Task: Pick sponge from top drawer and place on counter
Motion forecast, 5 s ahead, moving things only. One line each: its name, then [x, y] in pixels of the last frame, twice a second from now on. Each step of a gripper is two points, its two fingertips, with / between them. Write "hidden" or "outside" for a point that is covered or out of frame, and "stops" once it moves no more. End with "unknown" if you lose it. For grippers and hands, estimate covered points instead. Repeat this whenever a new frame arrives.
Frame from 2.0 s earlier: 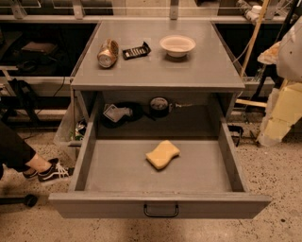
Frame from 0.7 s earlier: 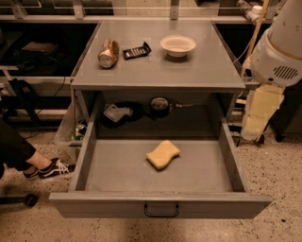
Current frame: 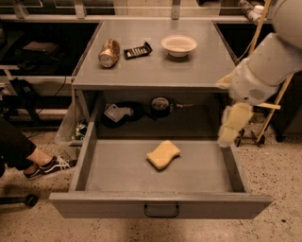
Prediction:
yellow sponge: [163, 155] [163, 155] [163, 155] [163, 155] [163, 155] [163, 155] [163, 155] [163, 155] [163, 154] [162, 153] [157, 148]
robot gripper: [223, 144]/[217, 85] [205, 150]/[194, 94] [187, 155]/[171, 103] [176, 163]/[164, 113] [165, 168]/[155, 122] [161, 171]/[152, 126] [160, 169]/[156, 124] [163, 173]/[157, 128] [162, 171]/[156, 134] [159, 167]/[154, 140] [153, 161]/[149, 139]

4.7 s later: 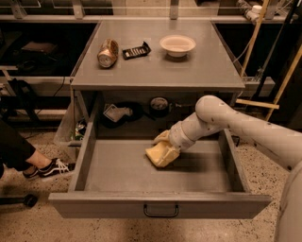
yellow sponge: [162, 152] [154, 146] [146, 140] [142, 134] [147, 128] [153, 122] [171, 102] [185, 76] [180, 48] [183, 45] [187, 40]
robot gripper: [159, 165]/[154, 142] [150, 159]/[146, 137] [141, 153]/[139, 131] [137, 146]/[135, 126] [142, 140]/[140, 120] [147, 133]/[146, 114] [163, 114]/[163, 94] [175, 88]/[177, 67] [167, 63]/[172, 40] [170, 60]/[175, 37] [175, 53]/[179, 33]

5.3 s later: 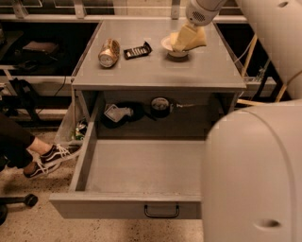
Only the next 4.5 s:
yellow sponge: [188, 39] [198, 49] [209, 68] [209, 68] [209, 67] [210, 67] [210, 70] stops
robot gripper: [176, 50]/[181, 32] [187, 58]/[191, 41] [198, 78]/[201, 60] [198, 78]/[201, 60] [199, 76]/[201, 59] [198, 77]/[204, 54] [196, 82]/[212, 46] [199, 81]/[215, 44] [219, 72]/[240, 33] [237, 63]/[264, 23]

